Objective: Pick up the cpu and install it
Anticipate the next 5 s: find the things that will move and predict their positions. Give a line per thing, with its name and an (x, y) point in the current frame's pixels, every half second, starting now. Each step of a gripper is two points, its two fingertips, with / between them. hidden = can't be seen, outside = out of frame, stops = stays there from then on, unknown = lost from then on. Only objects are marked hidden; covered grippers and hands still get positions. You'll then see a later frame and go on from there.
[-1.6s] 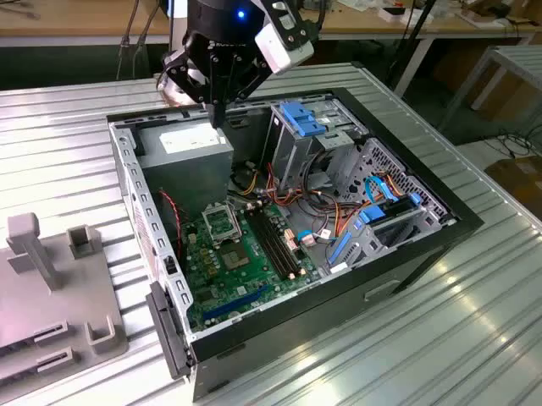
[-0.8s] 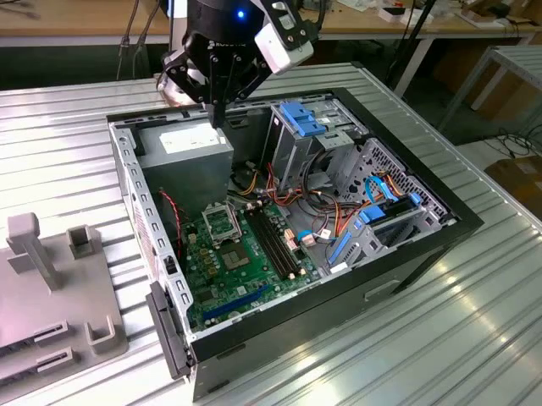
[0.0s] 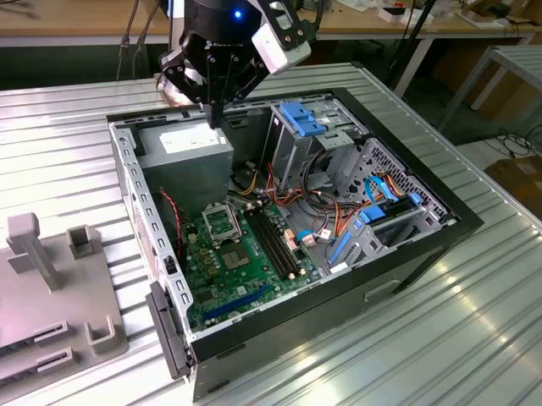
gripper: (214, 124)/(214, 124) (210, 124)/(210, 124) (207, 125)/(207, 125) (205, 125)/(205, 125) (203, 125)/(203, 125) (200, 126)/(200, 126) (199, 126)/(198, 126) (197, 127)/(197, 127) (195, 127)/(195, 127) stops

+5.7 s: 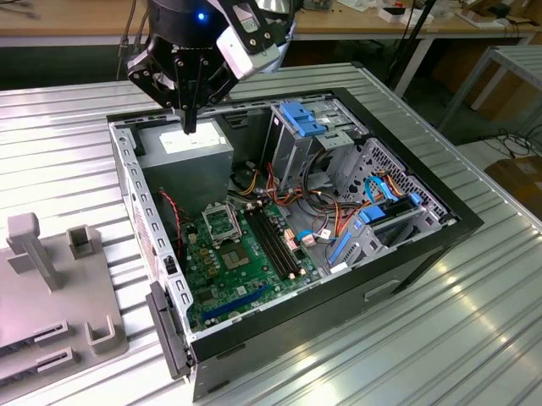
gripper: (189, 128)/(189, 129) (188, 129)/(187, 129) (186, 129)/(185, 129) (185, 129)/(184, 129) (185, 129)/(184, 129) (183, 130)/(182, 130) (180, 130)/(179, 130) (177, 131)/(176, 131) (174, 131)/(174, 131) stops

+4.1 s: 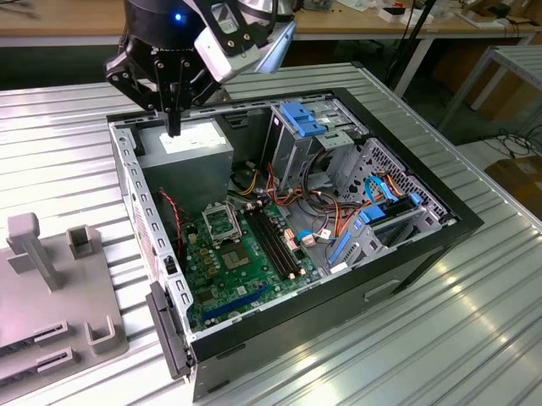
gripper: (174, 131)/(173, 131) (172, 132)/(171, 132) (170, 132)/(169, 132) (168, 132)/(167, 132) (166, 133)/(165, 133) (163, 133)/(163, 133) (161, 134)/(160, 134) (159, 134)/(158, 134) (156, 135)/(156, 135) (154, 135)/(153, 135) (151, 135)/(151, 135)

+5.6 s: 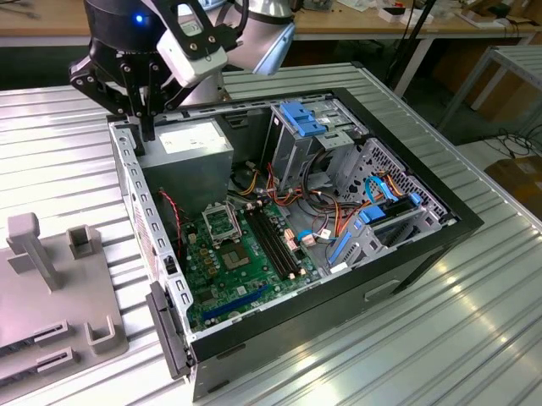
gripper: (148, 136)/(147, 136) (145, 137)/(145, 137) (143, 137)/(142, 137) (140, 138)/(140, 138) (137, 138)/(137, 138) (134, 139)/(134, 139) (131, 139)/(131, 139) (128, 140)/(128, 140) (125, 140)/(125, 140) (122, 141)/(122, 141) (119, 141)/(119, 142)

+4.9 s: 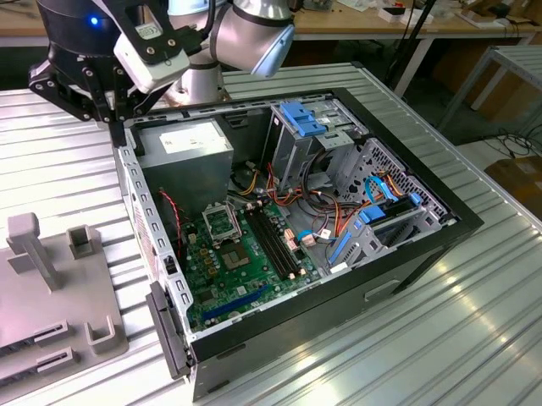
gripper: (120, 141)/(119, 141) (117, 142)/(116, 142) (113, 143)/(113, 143) (110, 143)/(110, 143) (107, 144)/(107, 144) (103, 145)/(102, 145) (99, 145)/(99, 145) (96, 146)/(96, 146) (94, 146)/(93, 147) (90, 147)/(90, 147) (87, 148)/(87, 148)

